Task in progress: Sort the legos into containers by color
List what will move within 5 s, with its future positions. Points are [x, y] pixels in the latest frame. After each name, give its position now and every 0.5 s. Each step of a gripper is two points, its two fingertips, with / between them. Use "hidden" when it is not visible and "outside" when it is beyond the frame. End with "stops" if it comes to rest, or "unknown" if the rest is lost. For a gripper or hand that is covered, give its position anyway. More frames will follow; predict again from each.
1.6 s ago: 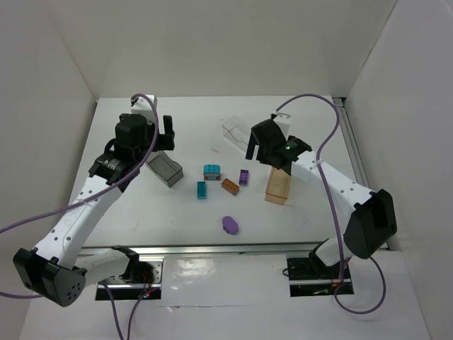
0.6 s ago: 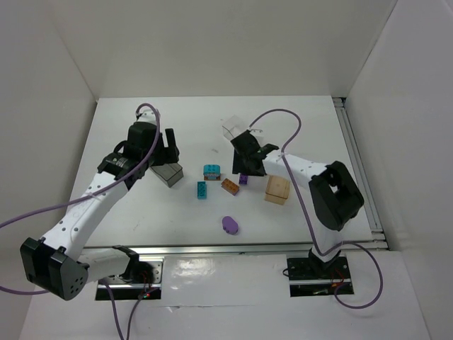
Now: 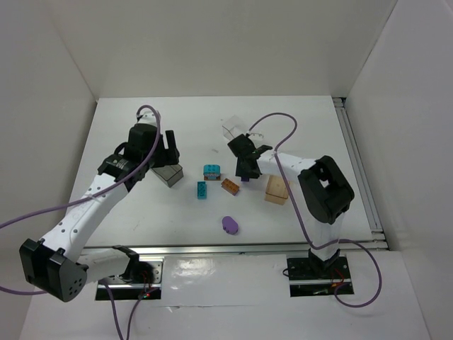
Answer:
small purple brick: [245, 176] hidden hidden [241, 136] stops
long teal brick: [202, 190] [202, 190] [202, 190] [202, 190] [202, 190] [202, 190] hidden [162, 169] stops
robot's left gripper: [154, 155]/[176, 153] [152, 161]/[174, 157] [154, 164]/[177, 160] [175, 174]/[195, 173] [191, 193]/[211, 192] [200, 190]/[205, 190] [164, 158]/[169, 156] [152, 167]/[173, 161] [191, 154]/[211, 159] [210, 160]/[227, 166] [208, 174]/[224, 181]
robot's right gripper: [242, 174]/[250, 175] [243, 129]/[251, 131] [239, 123]/[252, 126] [236, 139]/[255, 141] [252, 140]/[273, 144] [259, 142]/[280, 147] [259, 145]/[279, 150] [259, 145]/[280, 150] [259, 149]/[280, 154] stops

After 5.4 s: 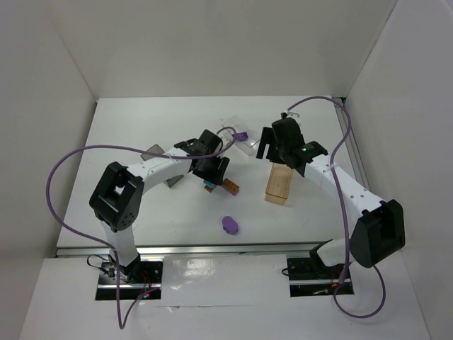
rounded teal printed brick: [211, 178] [212, 178] [205, 154] [201, 135] [201, 139] [200, 140] [198, 143] [197, 141] [198, 143] [186, 135] [163, 139]
small square teal brick: [210, 183] [212, 183] [208, 157] [210, 137] [210, 141] [209, 143] [207, 145] [206, 144] [207, 146] [215, 151] [235, 156]
flat brown plate: [211, 186] [212, 185] [210, 159] [214, 138] [215, 143] [213, 145] [211, 146] [210, 145] [211, 147] [220, 153] [239, 158]
robot's left gripper: [207, 177]/[220, 183] [206, 176]/[216, 181] [209, 168]/[209, 168] [198, 134]/[198, 134] [199, 140]/[199, 140] [198, 142]/[198, 142] [195, 143]/[195, 143] [194, 142]/[194, 142] [195, 143]/[195, 143] [188, 140]/[188, 140] [160, 142]/[161, 142]
robot's right gripper: [260, 153]/[280, 157] [260, 154]/[280, 158] [256, 155]/[276, 158] [231, 149]/[244, 145] [219, 147]/[226, 144] [212, 152]/[215, 150] [214, 152]/[219, 149] [211, 149]/[216, 145] [205, 144]/[208, 142] [208, 146]/[211, 145] [233, 153]/[239, 154]

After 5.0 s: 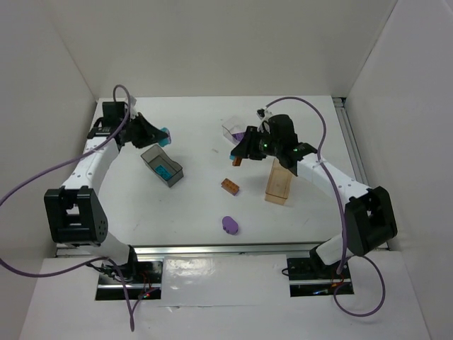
rounded teal printed brick: [163, 137] [159, 158] [153, 161] hidden hidden hidden hidden hidden hidden hidden hidden
small square teal brick: [234, 156] [238, 159] [235, 163] [228, 166] [224, 165] [224, 165] [221, 161] [218, 161] [217, 162] [213, 159] [182, 155]
flat brown plate: [239, 158] [242, 161] [239, 165] [232, 167] [229, 166] [228, 166] [225, 163] [223, 163] [222, 164] [231, 162] [255, 162]
robot's left gripper: [162, 139]/[162, 139] [150, 162]/[157, 159] [165, 150]/[182, 143] [214, 164]/[218, 166] [223, 164]/[223, 169] [223, 165]/[223, 166] [218, 164]/[219, 165] [217, 164]/[217, 165] [216, 164]/[217, 165] [213, 162]/[213, 164] [179, 154]/[183, 153]
robot's right gripper: [232, 153]/[238, 153] [236, 156]/[243, 156] [232, 160]/[239, 160] [224, 162]/[227, 160] [222, 162]/[224, 160] [221, 161]/[224, 159] [224, 161]/[229, 158] [222, 157]/[226, 155] [222, 157]/[224, 156] [228, 157]/[231, 156] [251, 155]/[257, 157]

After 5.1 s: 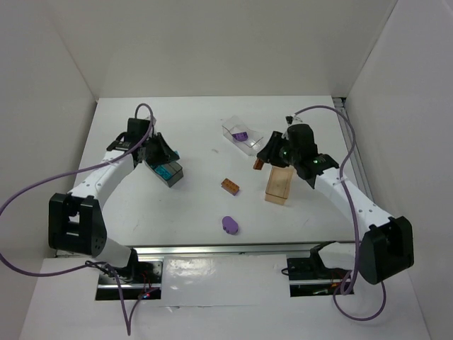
small square teal brick: [175, 154] hidden [163, 169] stops
flat brown plate: [260, 161] [283, 168] [282, 181] [281, 182] hidden hidden hidden hidden [281, 182] stops
orange-brown studded brick: [230, 186] [230, 186] [230, 186] [230, 186] [230, 186] hidden hidden [229, 184] [230, 185] [231, 168] [230, 169]
purple brick with orange print: [231, 189] [231, 189] [231, 189] [231, 189] [231, 189] [230, 188] [229, 187] [230, 187] [230, 189] [226, 171] [225, 171]
robot's left gripper: [171, 160]/[175, 159] [157, 169]/[160, 168] [150, 169]/[169, 160] [153, 150]/[172, 142] [159, 149]/[175, 143] [160, 150]/[177, 144] [161, 149]/[178, 144] [162, 150]/[178, 145] [171, 156]/[188, 153] [210, 171]/[217, 174] [219, 170]/[223, 174]
robot's right gripper: [259, 155]/[266, 157] [282, 161]/[290, 164] [276, 167]/[293, 173] [239, 173]/[258, 170] [223, 192]/[236, 184] [225, 188]/[235, 182] [220, 189]/[232, 181] [222, 185]/[233, 179] [227, 185]/[234, 182] [227, 168]/[232, 166] [227, 168]/[230, 166]

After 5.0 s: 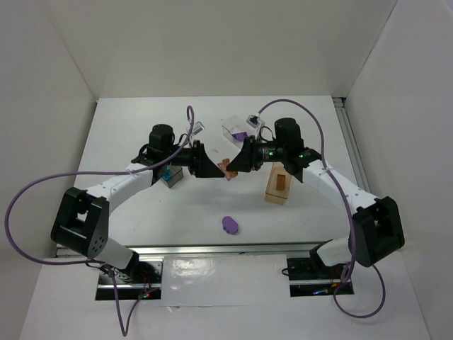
orange-brown studded brick: [230, 169] [230, 170] [250, 165] [274, 160] [281, 165] [280, 175] [278, 179] [276, 182] [274, 186] stops
purple brick with orange print: [225, 171] [226, 173] [216, 163] [205, 151] [225, 141] [239, 131] [244, 126] [245, 133] [247, 140] [247, 144] [246, 144]
rounded purple piece: [230, 225] [230, 225] [230, 225] [230, 225] [230, 225] [230, 225] [230, 225] [231, 225] [231, 225] [233, 214] [237, 182]
robot's left gripper: [219, 170]/[223, 174] [224, 168]/[224, 170] [218, 164]/[219, 165] [195, 148]/[200, 147] [220, 139]/[225, 138] [235, 128]/[240, 126] [236, 123]/[245, 121] [232, 127]/[243, 125] [183, 112]/[197, 108] [178, 123]/[191, 119] [153, 119]/[166, 114]
robot's right gripper: [227, 168]/[230, 166] [227, 169]/[229, 167] [240, 158]/[243, 157] [271, 154]/[278, 157] [281, 161]/[288, 164] [278, 170]/[286, 172] [273, 172]/[290, 178] [247, 178]/[266, 177] [220, 223]/[238, 212] [227, 219]/[236, 213] [237, 141]/[247, 140]

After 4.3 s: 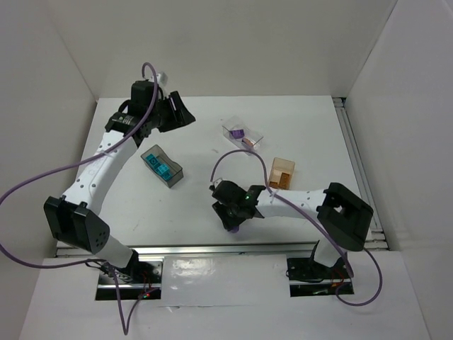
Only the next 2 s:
rounded purple piece: [231, 225] [235, 192] [239, 159] [242, 135] [241, 135]
robot's left gripper: [179, 123]/[193, 119] [157, 121]/[171, 116] [150, 125]/[163, 119] [152, 125]/[165, 120] [139, 131]/[162, 123]
robot's right gripper: [226, 226]/[235, 220] [233, 156]/[243, 154] [242, 134]/[252, 134] [245, 126]/[267, 128] [306, 150]/[328, 162]

